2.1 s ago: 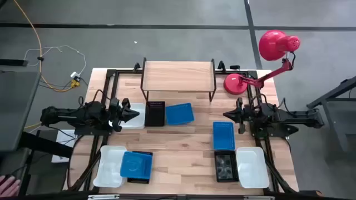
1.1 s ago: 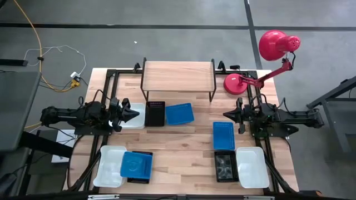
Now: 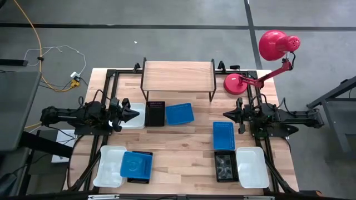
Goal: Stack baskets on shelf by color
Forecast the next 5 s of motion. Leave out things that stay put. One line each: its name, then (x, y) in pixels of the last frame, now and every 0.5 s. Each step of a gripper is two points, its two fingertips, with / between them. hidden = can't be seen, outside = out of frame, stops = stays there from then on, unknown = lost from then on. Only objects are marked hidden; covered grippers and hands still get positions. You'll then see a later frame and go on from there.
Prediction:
robot's right gripper: (223, 114)/(223, 114) (223, 114)/(223, 114) (223, 114)/(223, 114) (223, 114)/(223, 114) (223, 114)/(223, 114) (223, 114)/(223, 114) (223, 114)/(223, 114) (223, 114)/(223, 114) (236, 100)/(236, 100) (219, 118)/(220, 116) (222, 126)/(223, 120)

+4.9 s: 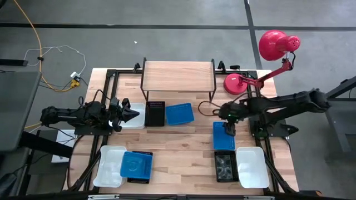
blue plastic basket: (224, 136) (221, 134) (219, 133) (212, 113) (206, 93) (203, 82) (203, 78) stops
robot's right gripper: (222, 126)/(223, 120) (222, 127)/(223, 121) (220, 120)/(220, 120) (198, 92)/(198, 92) (200, 75)/(200, 75) (203, 69)/(203, 69) (204, 63)/(204, 63) (204, 64)/(204, 62) (204, 65)/(204, 61) (205, 96)/(204, 92) (211, 120)/(210, 116)

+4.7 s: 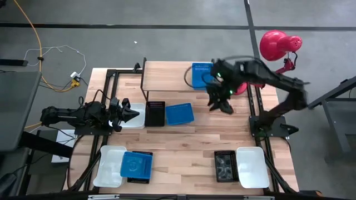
blue plastic basket: (136, 166) (136, 166) (136, 166) (136, 166) (136, 166) (136, 166) (136, 166) (136, 166) (144, 147) (154, 123) (165, 101)
robot's left gripper: (139, 114)/(139, 114) (139, 111)/(139, 112) (134, 101)/(134, 101) (143, 104)/(142, 109) (124, 140)/(126, 142) (114, 163)/(119, 165) (119, 162)/(124, 164) (120, 161)/(126, 163) (123, 161)/(125, 162) (133, 136)/(133, 136) (157, 83)/(157, 83)
robot's right gripper: (210, 111)/(209, 107) (211, 115)/(210, 112) (210, 111)/(209, 108) (210, 110)/(209, 107) (209, 112)/(208, 108) (209, 115)/(208, 112) (209, 116)/(208, 112) (208, 116)/(208, 112) (208, 115)/(208, 111) (208, 115)/(208, 111) (212, 99)/(212, 96)

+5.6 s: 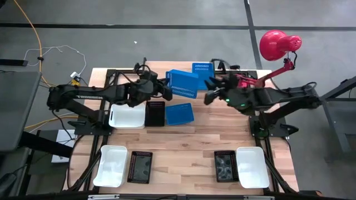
blue plastic basket: (182, 84) (183, 82) (184, 79) (198, 79) (204, 76) (205, 75) (206, 76) stops
robot's left gripper: (169, 78)/(169, 78) (168, 76)/(168, 76) (170, 76)/(170, 76) (177, 87)/(180, 90) (162, 86)/(162, 91) stops
robot's right gripper: (204, 80)/(208, 77) (193, 82)/(198, 79) (196, 78)/(197, 77) (214, 65)/(215, 65) (209, 62)/(209, 62) (207, 60)/(207, 60) (208, 62)/(208, 62) (208, 63)/(208, 62) (207, 64)/(208, 59) (204, 58)/(204, 58) (199, 60)/(199, 60)

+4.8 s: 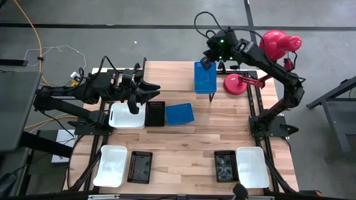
robot's right gripper: (203, 55)/(203, 55) (201, 56)/(201, 56) (201, 60)/(201, 60) (198, 86)/(198, 86) (199, 96)/(199, 96) (201, 92)/(201, 92) (201, 91)/(201, 91) (199, 106)/(199, 106) (197, 122)/(197, 122) (194, 112)/(194, 112) (190, 113)/(195, 111)

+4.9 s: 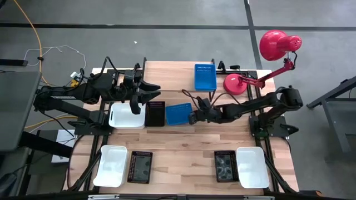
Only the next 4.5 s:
blue plastic basket: (180, 114) (180, 114) (183, 119) (194, 121) (204, 87) (207, 74) (207, 75) (207, 74) (206, 75) (205, 77)
robot's right gripper: (190, 113)/(194, 112) (190, 117)/(196, 115) (193, 118)/(193, 118) (202, 111)/(202, 111) (213, 61)/(213, 61) (211, 60)/(211, 60) (211, 61)/(211, 61) (212, 61)/(212, 61) (211, 62)/(212, 59) (212, 69)/(213, 64)

